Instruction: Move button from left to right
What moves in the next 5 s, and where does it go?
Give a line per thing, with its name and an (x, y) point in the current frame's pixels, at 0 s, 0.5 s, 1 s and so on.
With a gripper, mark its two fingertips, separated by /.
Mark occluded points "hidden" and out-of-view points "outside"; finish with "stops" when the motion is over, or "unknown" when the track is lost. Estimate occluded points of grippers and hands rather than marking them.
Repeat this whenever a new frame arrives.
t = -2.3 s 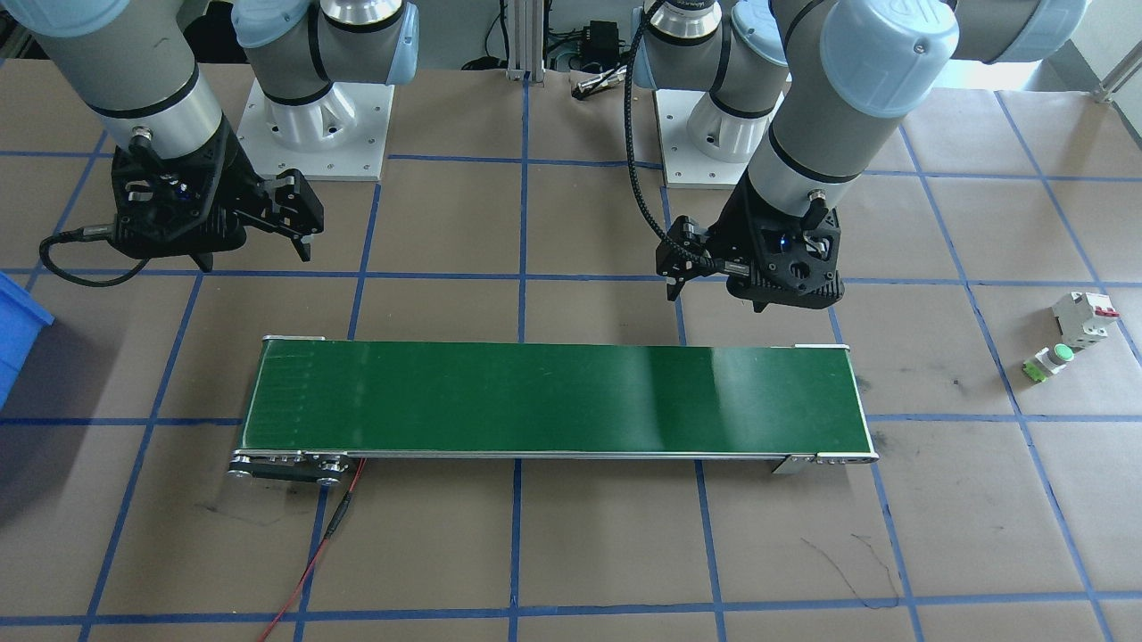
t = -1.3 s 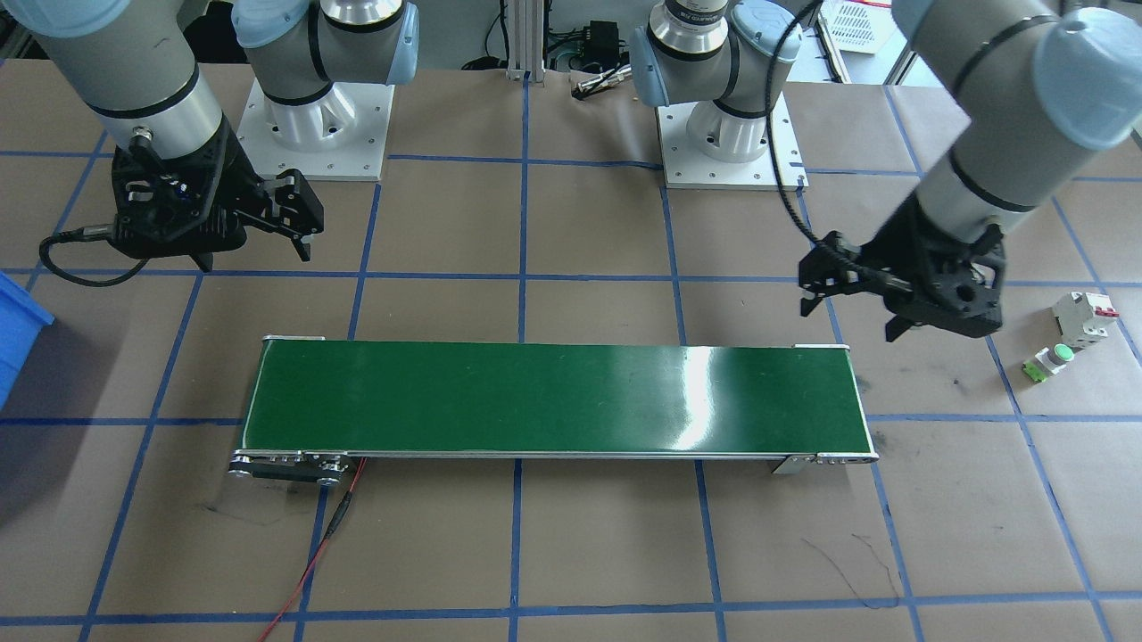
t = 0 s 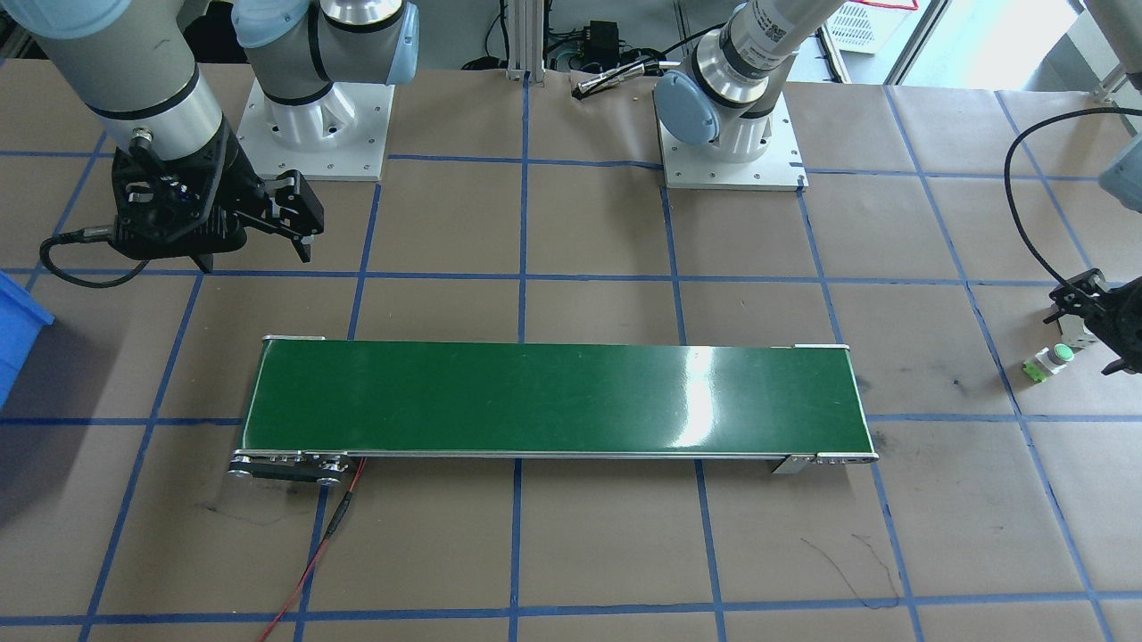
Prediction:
green push button with white body: (1047, 362) (1047, 362) (1047, 362) (1047, 362) (1047, 362) (1043, 354) (1030, 331) (1007, 319) (943, 359) (878, 398) (853, 412)
right gripper: (1047, 323)/(1062, 298) (1048, 346)/(1045, 318) (1050, 365)/(1032, 334) (1051, 375)/(1028, 341) (1049, 374)/(1032, 347) (1043, 365)/(1029, 343) (1032, 343)/(1015, 319) (1010, 332)/(991, 306) (943, 370)/(928, 343) (876, 409)/(864, 379) (850, 422)/(839, 392)

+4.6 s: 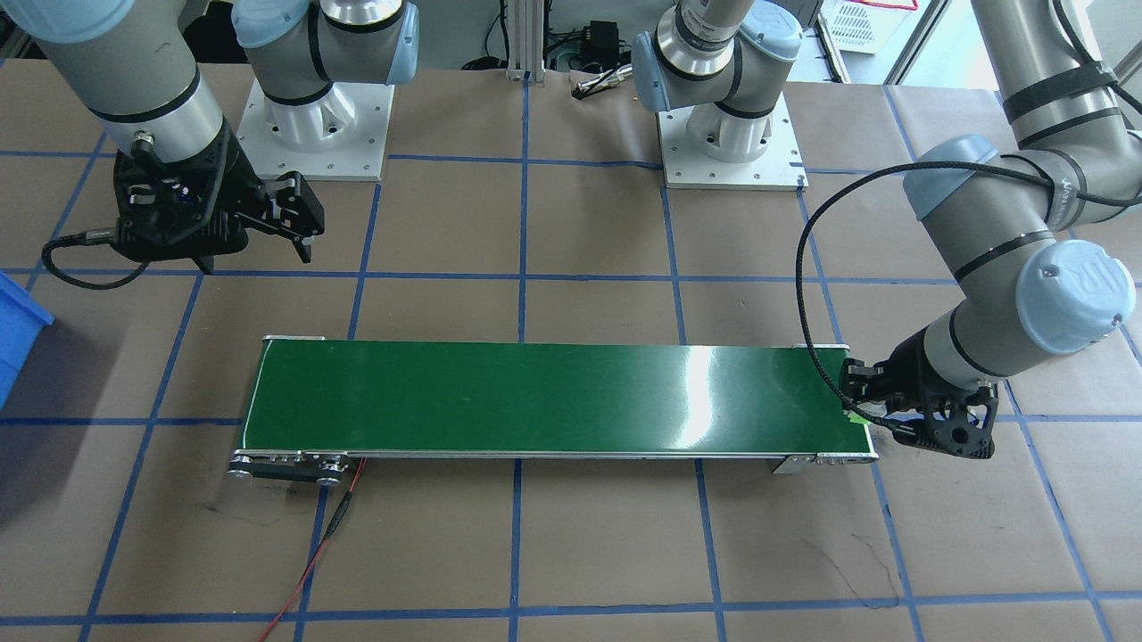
green push button with white body: (862, 408) (850, 413) (838, 417) (815, 417) (790, 417) (750, 417) (710, 416) (673, 416) (639, 416) (606, 416) (571, 416)
left gripper: (307, 260)/(318, 228) (307, 261)/(318, 229) (307, 262)/(318, 230) (307, 263)/(318, 231) (307, 267)/(318, 235) (313, 301)/(324, 271) (319, 334)/(330, 307) (329, 357)/(339, 333) (345, 367)/(353, 343) (360, 377)/(366, 353) (365, 389)/(372, 366)
right gripper: (858, 419)/(848, 389) (847, 423)/(837, 392) (835, 425)/(825, 395) (804, 405)/(799, 376) (773, 383)/(773, 354) (742, 346)/(737, 316) (710, 309)/(702, 277) (693, 287)/(682, 255) stops

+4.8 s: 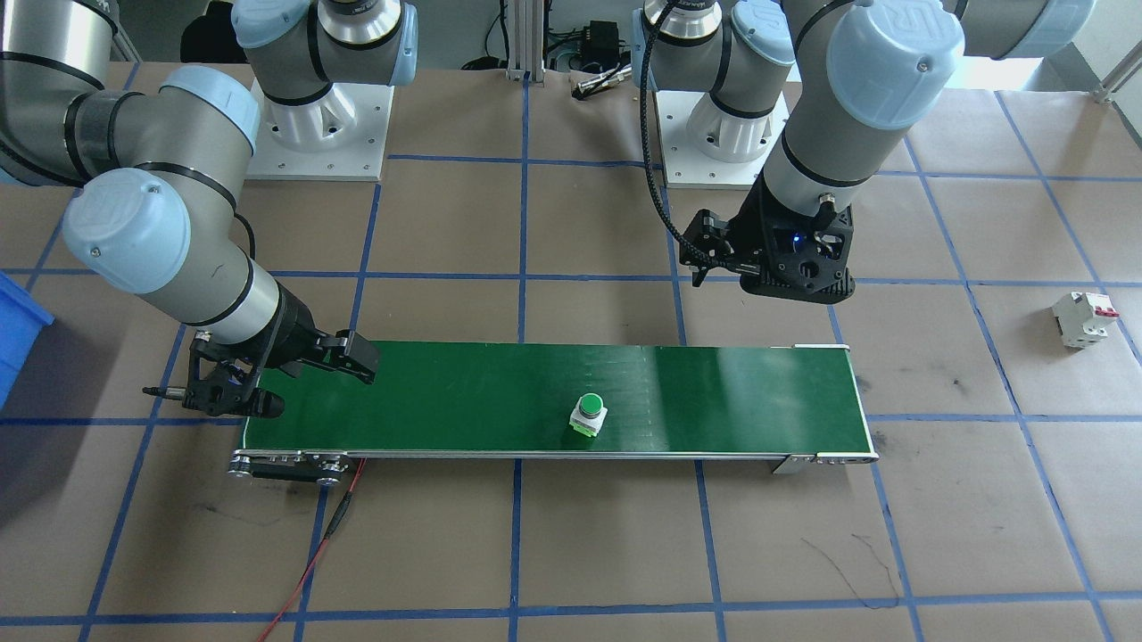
green push button with white body: (589, 416) (553, 416) (514, 416) (464, 416) (415, 416) (356, 414) (290, 411) hidden hidden hidden hidden
left gripper: (368, 382)/(373, 358) (363, 396)/(371, 373) (365, 410)/(375, 386) (381, 420)/(393, 395) (397, 429)/(411, 403) (363, 429)/(378, 402) (298, 423)/(313, 395) outside outside outside outside

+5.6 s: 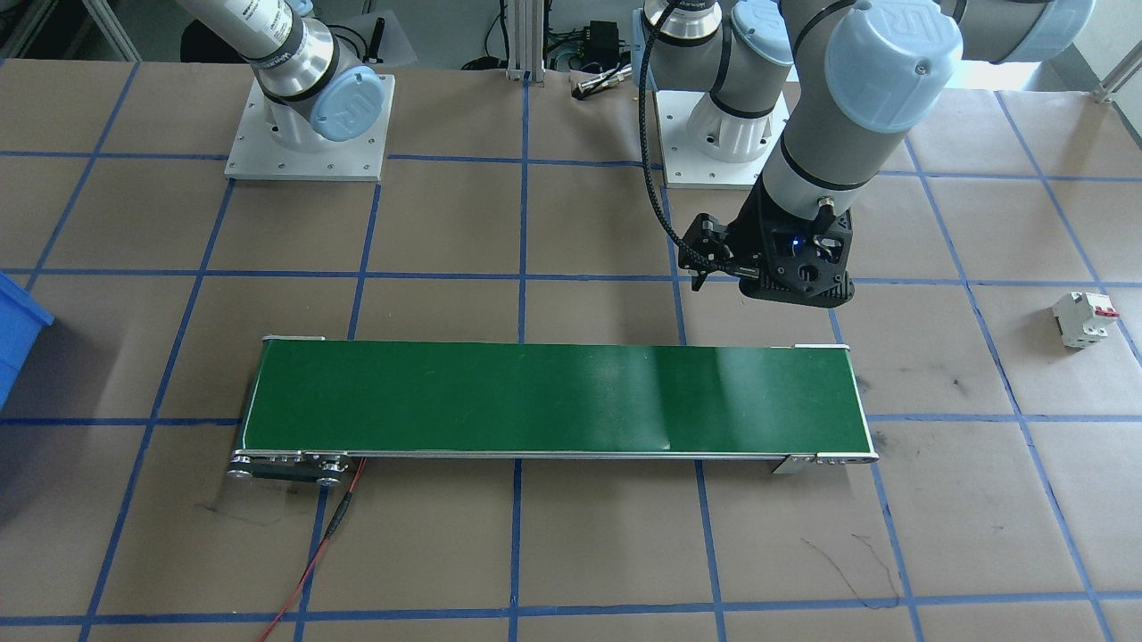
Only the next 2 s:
left gripper: outside outside (5, 273)/(7, 235) (81, 275)/(86, 239) (216, 279)/(226, 245)

